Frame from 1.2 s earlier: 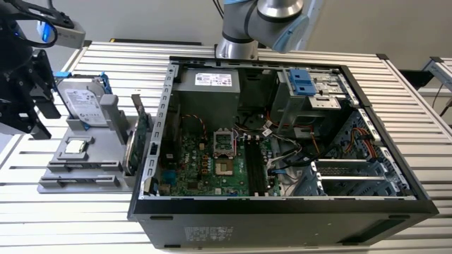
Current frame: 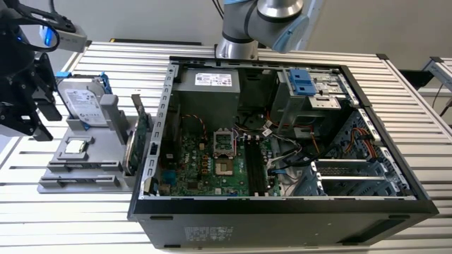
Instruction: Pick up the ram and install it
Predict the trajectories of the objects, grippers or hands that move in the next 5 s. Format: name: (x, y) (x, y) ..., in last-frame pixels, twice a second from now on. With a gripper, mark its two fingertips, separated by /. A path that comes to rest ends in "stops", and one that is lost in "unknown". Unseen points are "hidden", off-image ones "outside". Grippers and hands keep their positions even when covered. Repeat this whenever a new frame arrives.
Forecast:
gripper: (56, 105)/(36, 147) (57, 105)/(37, 147) (57, 106)/(38, 148) (58, 106)/(38, 148) (58, 107)/(39, 148) (59, 107)/(40, 149) (60, 108)/(41, 150) (60, 109)/(42, 150) (61, 110)/(43, 151) stops

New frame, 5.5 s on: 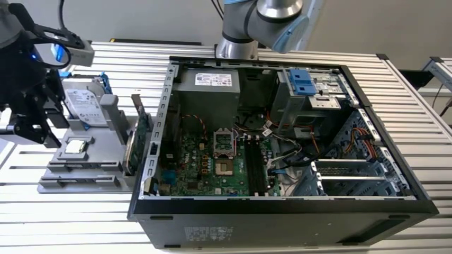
gripper: (64, 113)/(46, 154) (65, 114)/(47, 155) (66, 116)/(48, 157) (66, 118)/(49, 158) (68, 120)/(51, 160) (69, 122)/(52, 162) (70, 124)/(54, 164) (71, 126)/(55, 166) (72, 128)/(56, 167) (73, 130)/(56, 169) (73, 132)/(57, 171)

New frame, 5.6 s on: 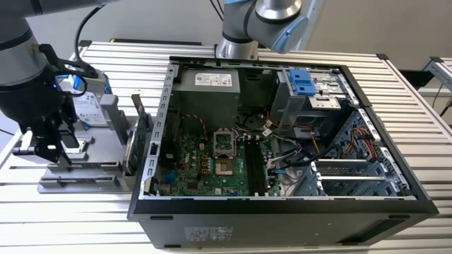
gripper: (74, 134)/(58, 172) (75, 136)/(59, 174) (76, 137)/(61, 175) (78, 138)/(62, 176) (79, 140)/(63, 177) (81, 142)/(66, 179) (81, 144)/(66, 181) (80, 145)/(66, 182) stops

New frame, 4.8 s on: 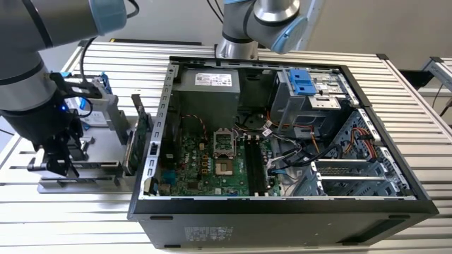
gripper: (81, 147)/(67, 184) (81, 149)/(67, 186) (81, 149)/(68, 186) (82, 150)/(68, 187) (82, 151)/(69, 188) (82, 152)/(69, 188) (82, 153)/(69, 190) (81, 154)/(69, 191) (81, 156)/(69, 193) stops

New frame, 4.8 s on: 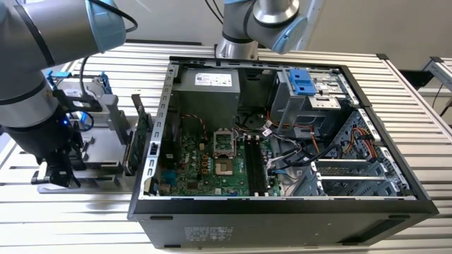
gripper: (81, 158)/(69, 195) (82, 159)/(69, 196) (82, 160)/(70, 197) (83, 160)/(71, 197) (83, 161)/(71, 198) (83, 161)/(71, 198) (83, 160)/(71, 197) (82, 169)/(75, 191) (80, 181)/(80, 181) stops

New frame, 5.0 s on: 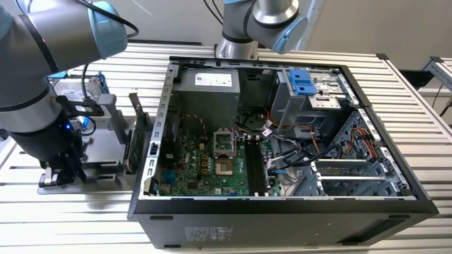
RAM stick: (78, 181) (78, 181) (78, 181) (78, 180) (76, 179) (75, 178) (73, 176) (73, 175) stops
gripper: (80, 181)/(80, 181) (80, 181)/(80, 181) (80, 181)/(80, 181) (79, 180)/(79, 180) (77, 178)/(77, 178) (76, 177)/(76, 177) (75, 176)/(75, 176) (74, 175)/(74, 175) stops

